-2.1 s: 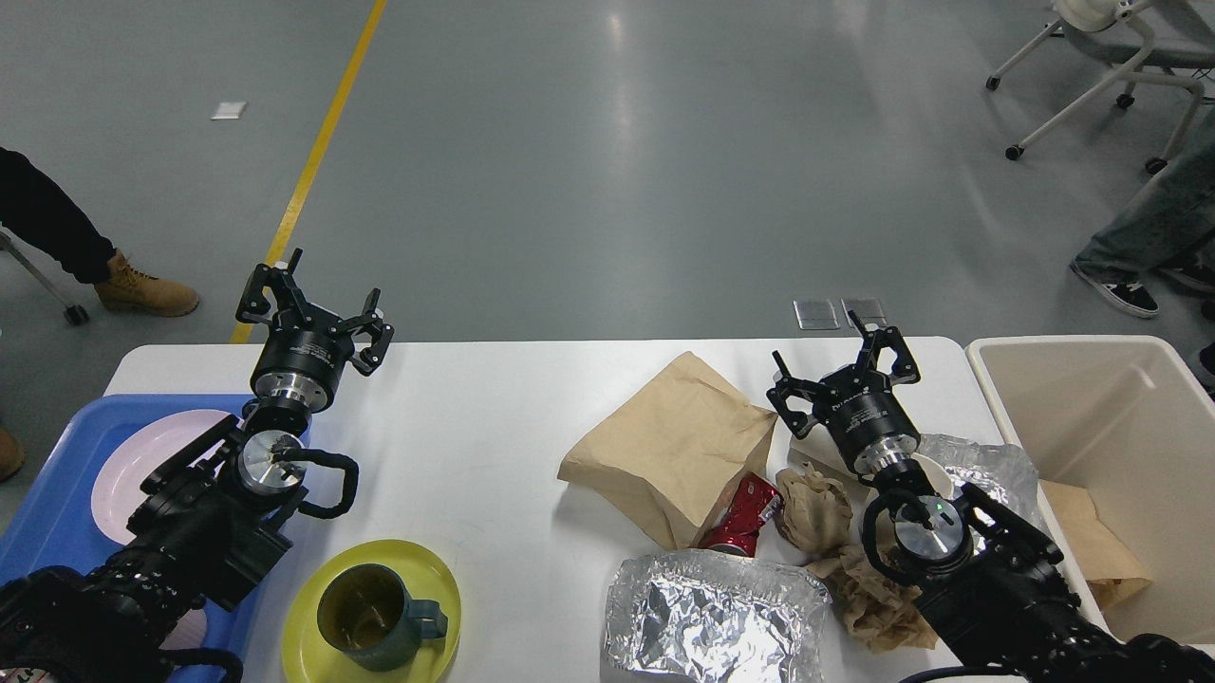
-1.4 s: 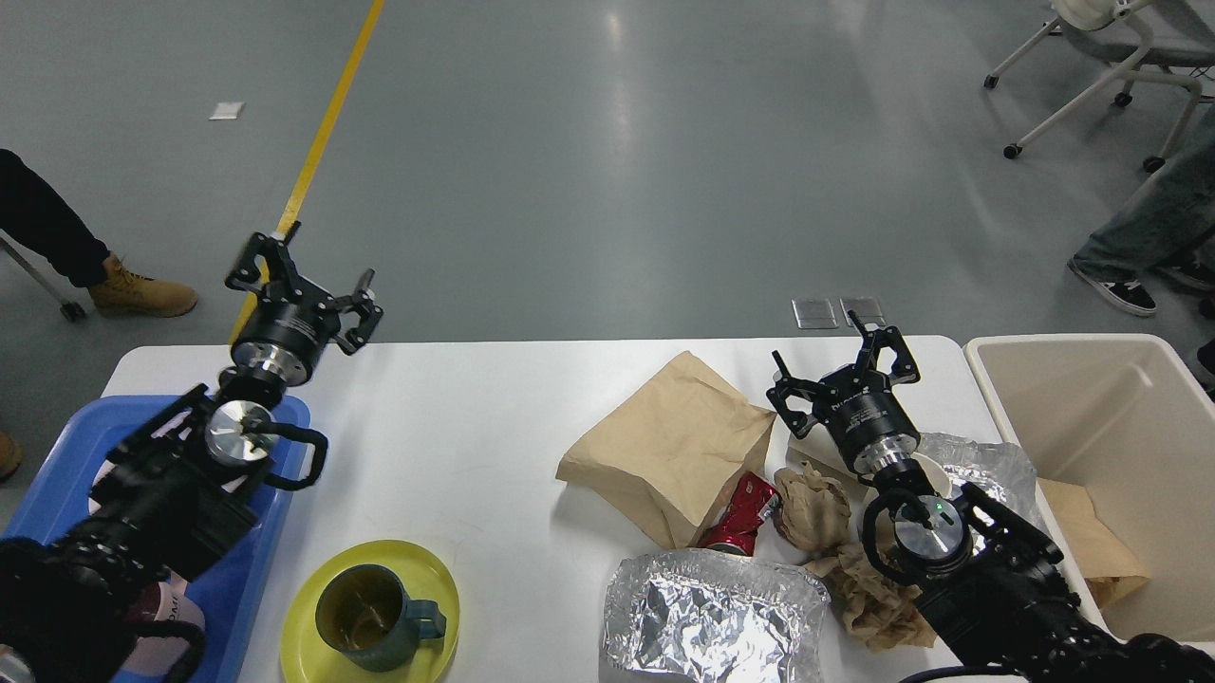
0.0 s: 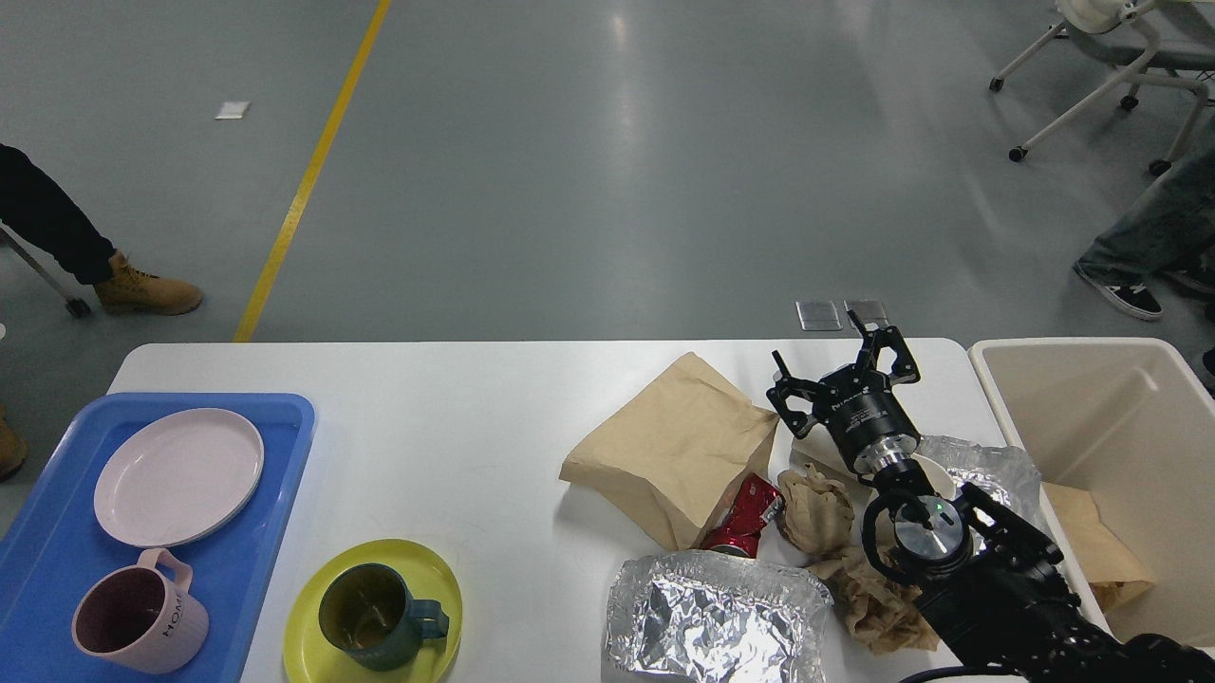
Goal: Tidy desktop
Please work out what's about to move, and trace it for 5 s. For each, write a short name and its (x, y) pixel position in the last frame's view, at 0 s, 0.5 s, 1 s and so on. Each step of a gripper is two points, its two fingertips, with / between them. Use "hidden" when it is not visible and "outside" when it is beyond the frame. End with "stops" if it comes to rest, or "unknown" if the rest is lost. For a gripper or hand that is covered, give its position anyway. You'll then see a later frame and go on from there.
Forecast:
robot's left gripper: outside (310, 92)/(202, 112) (350, 138)/(235, 133) (359, 198)/(246, 190) (380, 81)/(252, 62) (379, 123)/(254, 102) (294, 377)/(182, 364) (272, 484)/(169, 472) (267, 555)/(172, 536) (271, 595)/(179, 576) (315, 586)/(229, 572)

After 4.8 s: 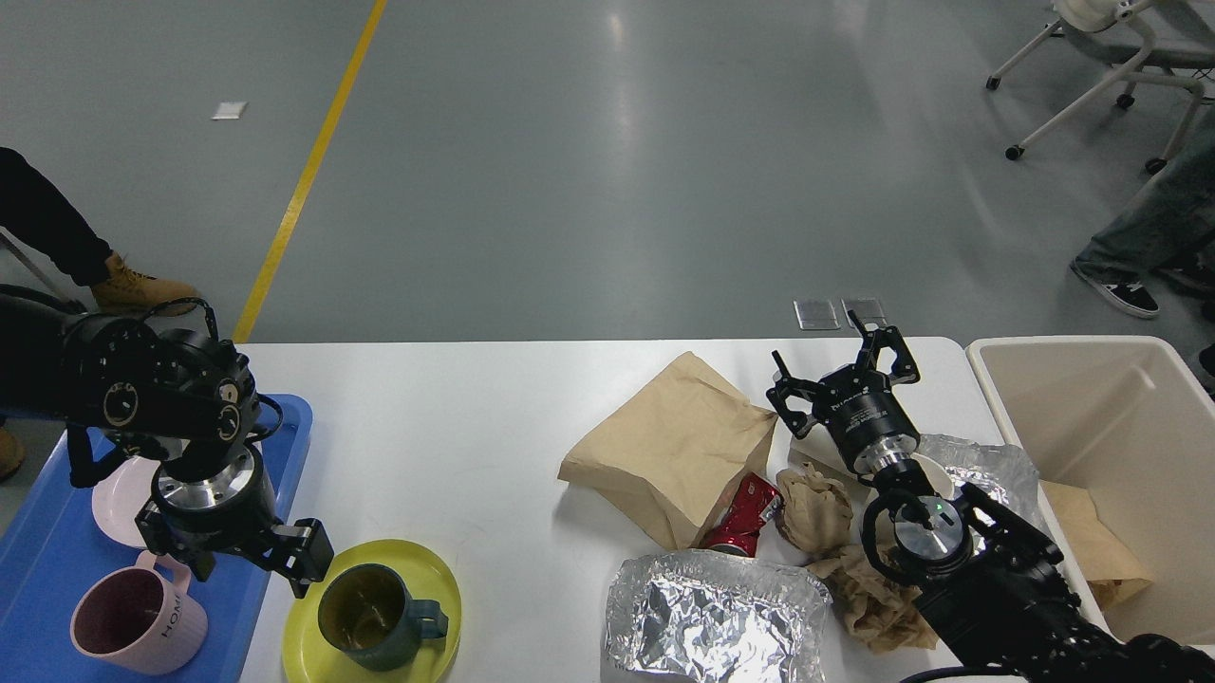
dark green mug: (376, 617) (376, 617) (376, 617) (376, 617) (373, 616) (362, 615) (364, 587) (310, 474) (133, 439) hidden hidden
robot's left gripper: (290, 588)/(201, 572) (348, 589)/(265, 577) (368, 605)/(288, 592) (375, 617)/(301, 609) (322, 631)/(318, 631) (313, 616)/(313, 616) (321, 597)/(321, 597) (274, 511)/(274, 511) (93, 370)/(93, 370) outside outside

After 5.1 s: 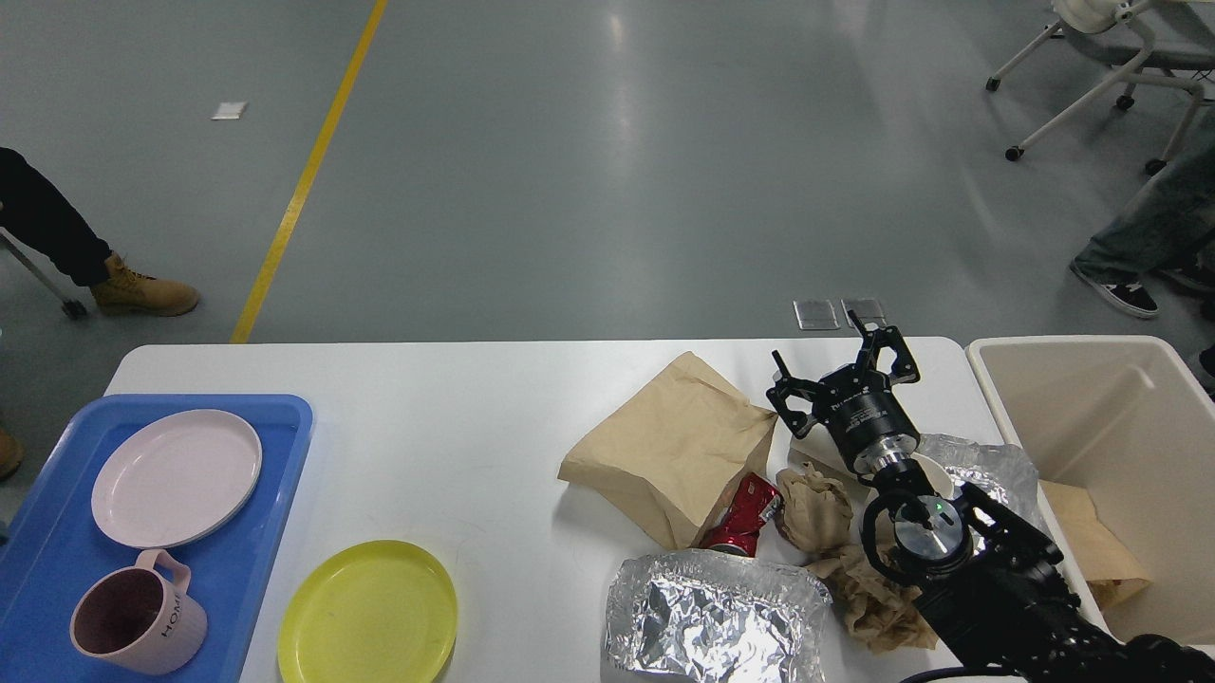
dark green mug: hidden (11, 581) (19, 602) (25, 618) (26, 628) (23, 637) stops
robot's left gripper: outside outside outside outside outside outside outside outside (250, 78)/(131, 76) (294, 177)/(179, 177) (289, 412)/(191, 425)

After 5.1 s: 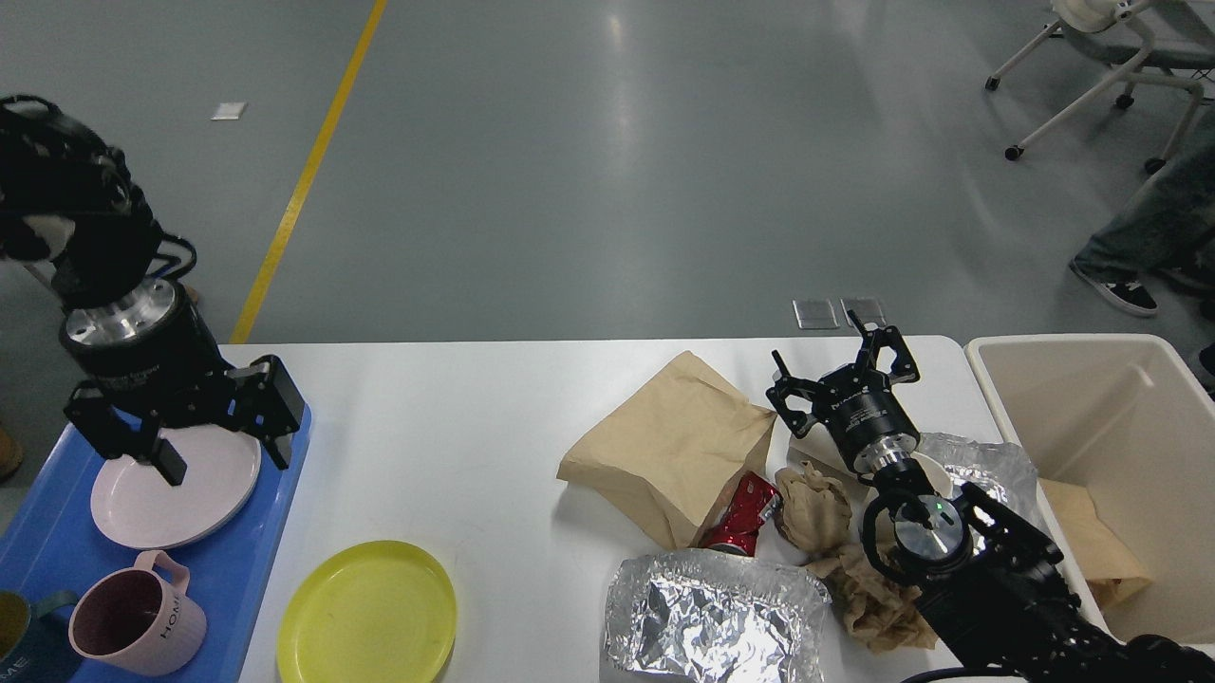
robot's left gripper: (283, 442)/(185, 454) (336, 510)/(248, 526) (355, 533)/(275, 545) (356, 568)/(277, 574) (323, 595)/(245, 601) (329, 607)/(254, 614) (334, 612)/(259, 620) (333, 621)/(259, 630) (333, 628)/(258, 637) (317, 636)/(271, 641) (293, 644)/(267, 646)

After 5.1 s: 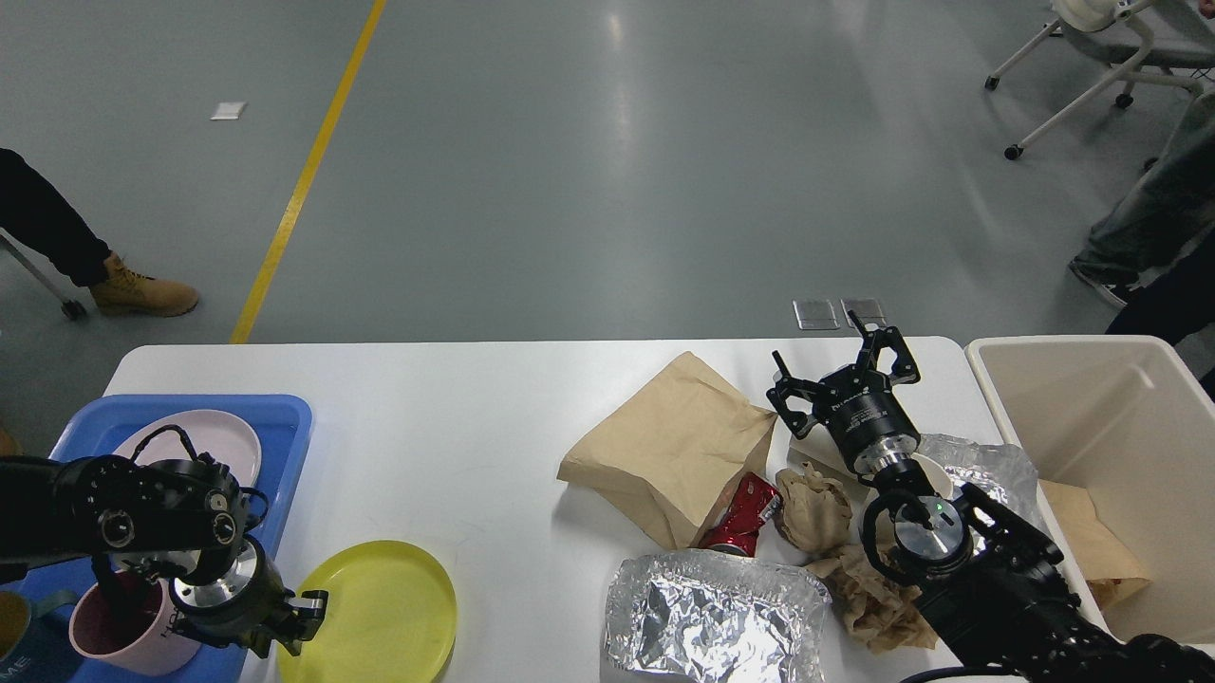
yellow plate: (368, 619) (370, 620) (371, 625) (370, 613) (367, 568) (345, 499) (259, 446) (122, 438) (134, 426) (158, 450) (174, 467)
robot's left gripper: (290, 645)/(266, 647) (282, 658)/(273, 659) (274, 674)/(274, 674) (280, 636)/(280, 636) (273, 567)/(273, 567) (255, 491)/(255, 491) (140, 438)/(140, 438) (4, 458)/(4, 458) (18, 454)/(18, 454) (45, 471)/(45, 471) (82, 479)/(63, 486)

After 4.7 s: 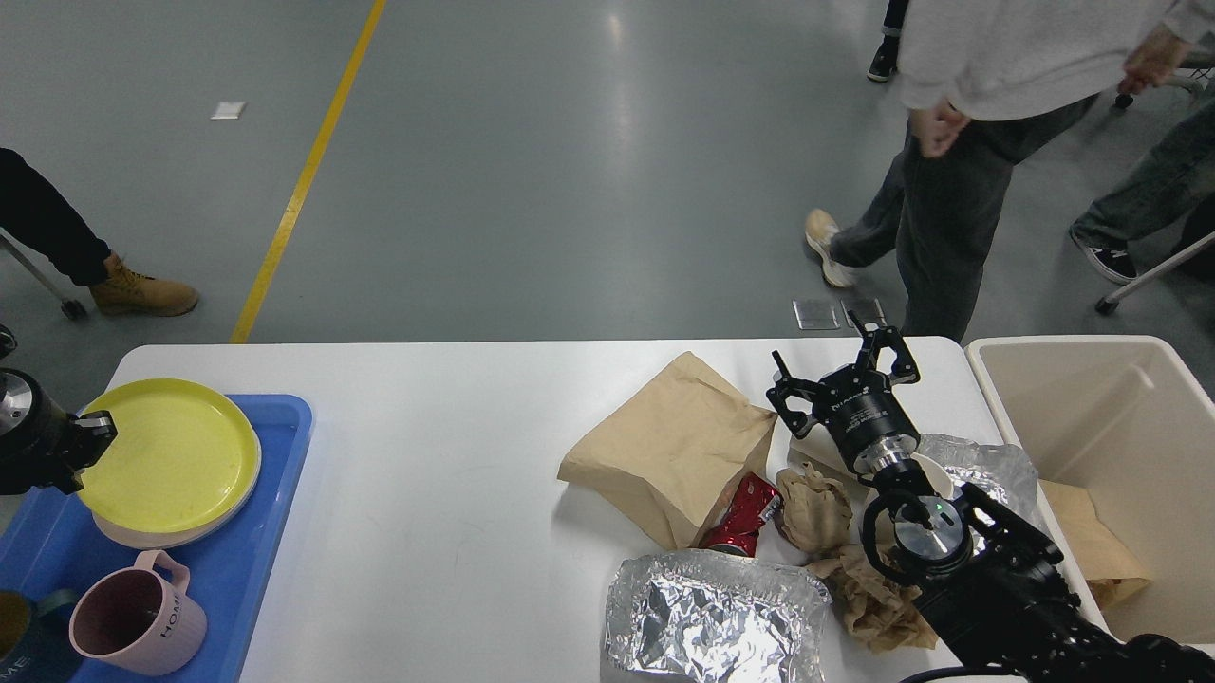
yellow plate: (167, 455) (178, 476) stops
robot's left gripper: (59, 482)/(59, 482) (97, 462)/(41, 485) (72, 440)/outside outside (62, 245)/(44, 331) (36, 203)/(98, 277) (45, 180)/(131, 238) (235, 231)/(306, 272) (298, 278)/(366, 311) (322, 285)/(387, 320) (318, 289)/(384, 324)

